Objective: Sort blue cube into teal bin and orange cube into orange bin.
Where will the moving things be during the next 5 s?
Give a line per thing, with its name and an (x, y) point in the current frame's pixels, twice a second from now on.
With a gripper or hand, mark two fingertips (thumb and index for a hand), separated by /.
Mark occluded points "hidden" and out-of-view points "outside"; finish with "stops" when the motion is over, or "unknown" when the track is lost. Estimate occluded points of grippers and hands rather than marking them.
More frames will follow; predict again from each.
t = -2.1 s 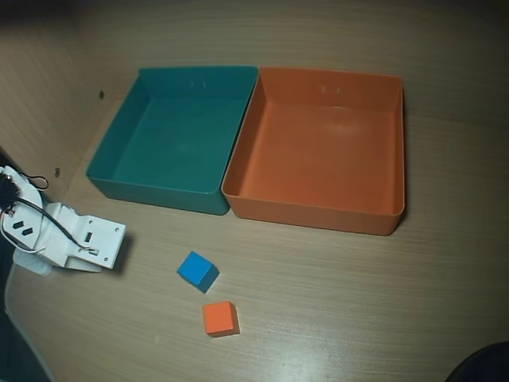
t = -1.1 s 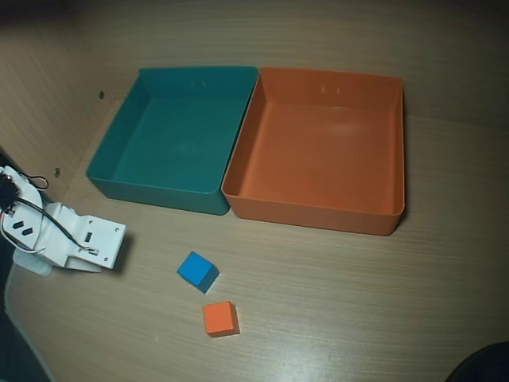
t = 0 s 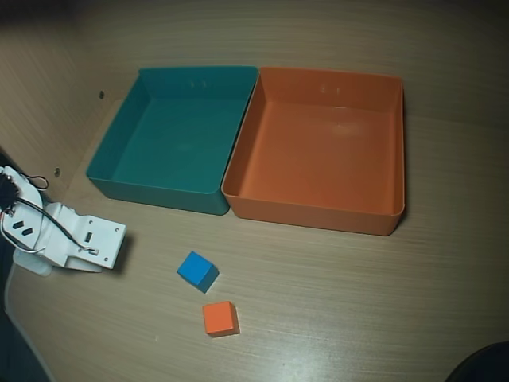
blue cube: (198, 272) (198, 272) (198, 272) (198, 272) (198, 272) (198, 272) hidden hidden hidden (185, 124) (183, 100)
gripper: (99, 272)/(99, 272) (99, 272)/(99, 272) (99, 272)/(99, 272) (90, 265)/(105, 234) (114, 264)/(140, 223) (168, 275)/(196, 236) (190, 291)/(215, 256) (189, 295)/(214, 262) (190, 295)/(202, 279) (192, 210)/(202, 188) (186, 97)/(185, 81)

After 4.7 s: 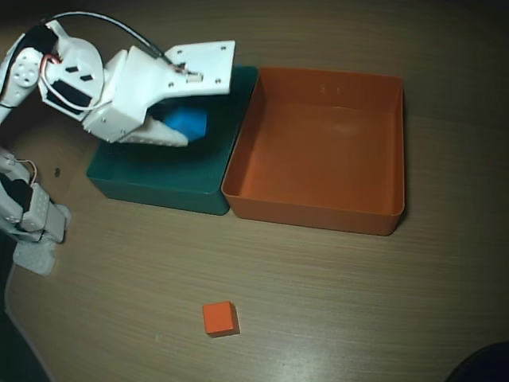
blue cube: (185, 124) (181, 84) (192, 126) (193, 139) (193, 139) hidden (193, 139) stops
gripper: (194, 149)/(198, 128) (190, 105)/(188, 91) (196, 138)/(195, 124) (196, 141)/(193, 119) (200, 142)/(199, 124) (200, 165)/(200, 164) (182, 244)/(182, 243) (193, 316)/(196, 306) (226, 348)/(245, 292) (228, 352)/(244, 302) (231, 347)/(242, 307)

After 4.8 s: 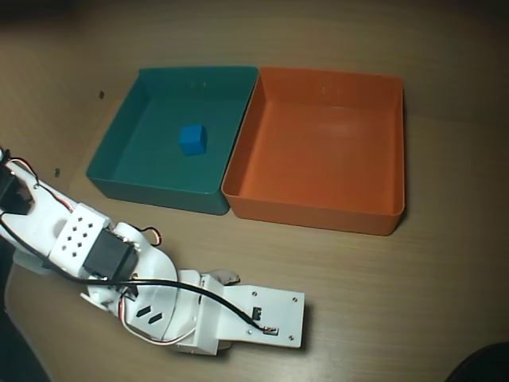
orange cube: hidden hidden (232, 307) (266, 130) (309, 141) (311, 145) (313, 149) (306, 158) (302, 164) stops
gripper: (230, 346)/(243, 299) (231, 348)/(237, 327) (242, 330)/(249, 306) (290, 148)/(293, 122) (327, 153)/(326, 133) (333, 162)/(331, 143) (333, 161)/(331, 141) (333, 161)/(330, 132) (331, 160)/(331, 160) (326, 161)/(326, 161) (246, 205)/(246, 205)

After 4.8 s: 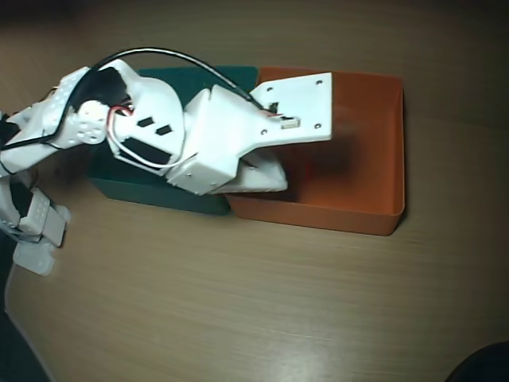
orange cube: (302, 164) (302, 164) (302, 164) (302, 164) (302, 164) hidden (244, 322) (232, 305) (220, 287) stops
human hand: outside outside outside outside (251, 210)/(290, 203) (255, 217)/(293, 209) (221, 320)/(273, 318) outside outside outside outside
gripper: (288, 183)/(288, 183) (180, 239)/(181, 238) (118, 267)/(118, 266) (118, 274)/(118, 274) (118, 273)/(118, 273) (119, 273)/(119, 273) (118, 273)/(119, 273) (118, 273)/(119, 273) (116, 270)/(116, 270) (115, 264)/(132, 229) (180, 283)/(200, 236)

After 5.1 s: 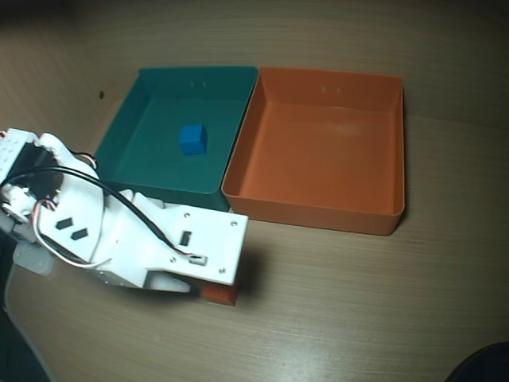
orange cube: (220, 287) hidden hidden hidden (220, 287) (225, 262) (237, 195) (278, 150) (304, 152) (308, 157) (311, 164)
gripper: (192, 288)/(211, 241) (208, 298)/(219, 253) (207, 313)/(218, 271) (208, 314)/(218, 272) (222, 313)/(231, 272) (223, 313)/(227, 294) (237, 219)/(238, 199) (296, 165)/(290, 150) (316, 167)/(309, 154) (316, 165)/(300, 134) (316, 160)/(311, 147)

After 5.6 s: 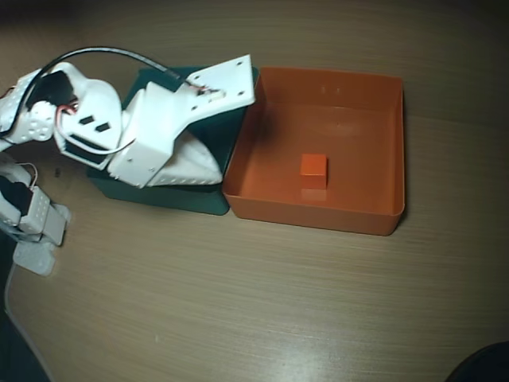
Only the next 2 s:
gripper: (225, 177)/(225, 177) (134, 241)/(134, 240) (123, 258)/(124, 257) (121, 271)/(121, 270) (100, 269)/(100, 269)

